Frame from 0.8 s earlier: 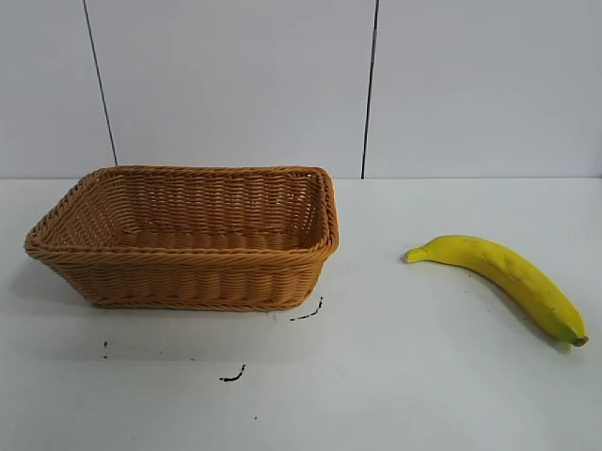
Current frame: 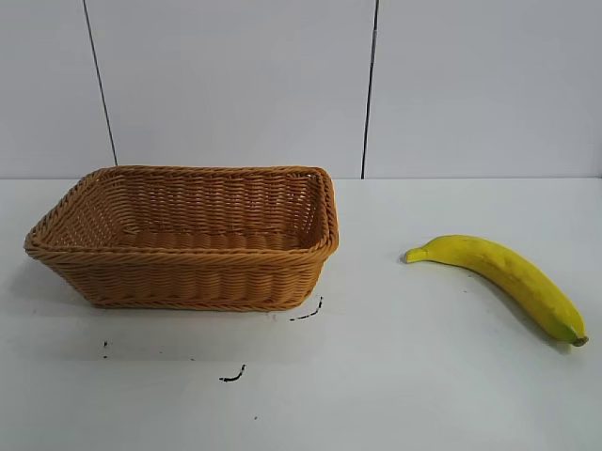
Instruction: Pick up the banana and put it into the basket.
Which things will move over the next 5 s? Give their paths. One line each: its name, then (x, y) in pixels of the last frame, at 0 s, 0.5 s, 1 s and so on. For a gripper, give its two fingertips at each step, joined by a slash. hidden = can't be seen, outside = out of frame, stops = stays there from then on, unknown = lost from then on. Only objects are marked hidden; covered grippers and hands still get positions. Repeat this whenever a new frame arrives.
yellow banana: (508, 276) (508, 276) (508, 276) (508, 276) (508, 276) (508, 276) (508, 276) (508, 276) (504, 278) (513, 240) (502, 142)
black robot gripper: outside outside outside (530, 158)/(598, 137) (517, 199)/(583, 177) (503, 242)/(566, 219) (487, 260)/(550, 236) (473, 282)/(533, 259) (480, 287)/(521, 269) (497, 248)/(529, 232) (487, 151)/(523, 134)

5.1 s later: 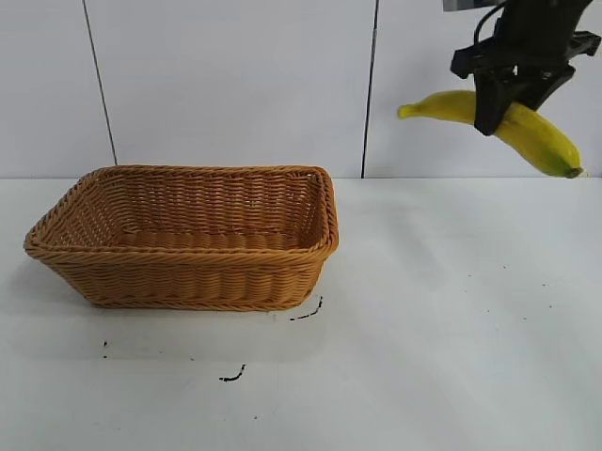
yellow banana: (499, 125) (349, 95) (304, 140) (258, 185) (213, 230) (217, 233) (221, 236) stops
black robot gripper: (485, 134)/(522, 117) (335, 107)/(365, 88) (286, 148)/(313, 130) (238, 189)/(262, 173) (189, 230)/(211, 215) (292, 195)/(334, 186) (395, 160)/(457, 157) (477, 133)/(555, 133) outside outside outside

